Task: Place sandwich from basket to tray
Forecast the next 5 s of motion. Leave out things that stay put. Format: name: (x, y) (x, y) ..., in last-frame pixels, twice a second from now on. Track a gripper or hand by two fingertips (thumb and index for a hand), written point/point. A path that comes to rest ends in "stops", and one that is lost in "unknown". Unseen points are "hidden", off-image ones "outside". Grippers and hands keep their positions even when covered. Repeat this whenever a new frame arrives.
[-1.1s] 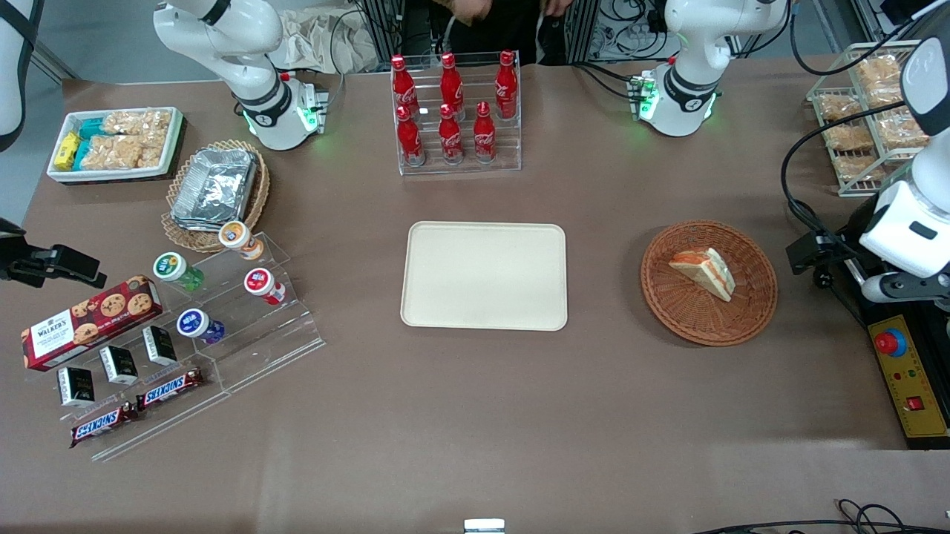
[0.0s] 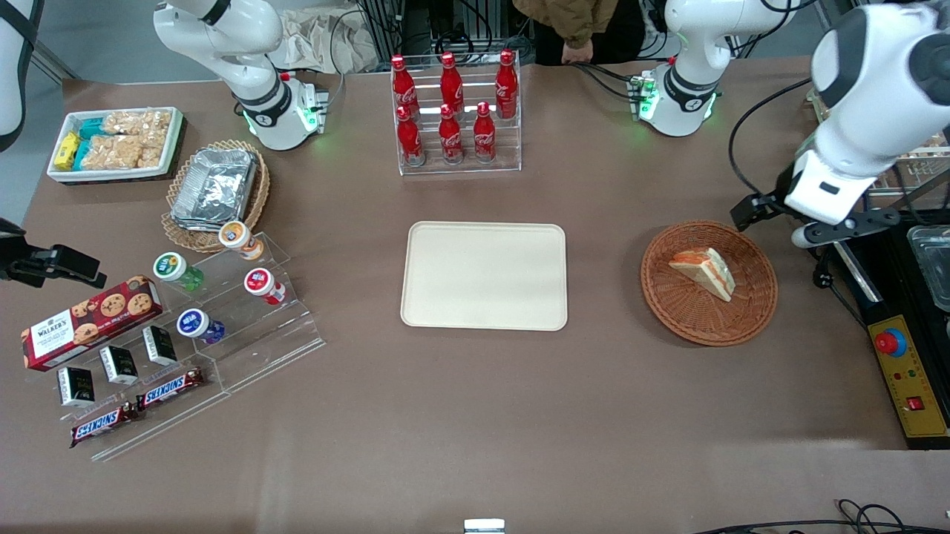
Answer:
triangular sandwich: (707, 271) (707, 271) (707, 271) (715, 268) (738, 261) (760, 253) (691, 246) hidden hidden hidden (545, 292)
right gripper: (794, 242)/(805, 224) (752, 266)/(764, 249) (713, 287)/(726, 269) (718, 279)/(730, 260) (742, 270)/(754, 251) (767, 262)/(777, 241) (690, 254)/(707, 246) (567, 263)/(587, 262) (572, 277)/(593, 277) (621, 290)/(643, 290) (669, 303)/(693, 303)
human hand on the right: (566, 55)/(568, 64) (594, 52)/(597, 61) outside outside outside outside outside outside outside outside (574, 16)/(580, 22)

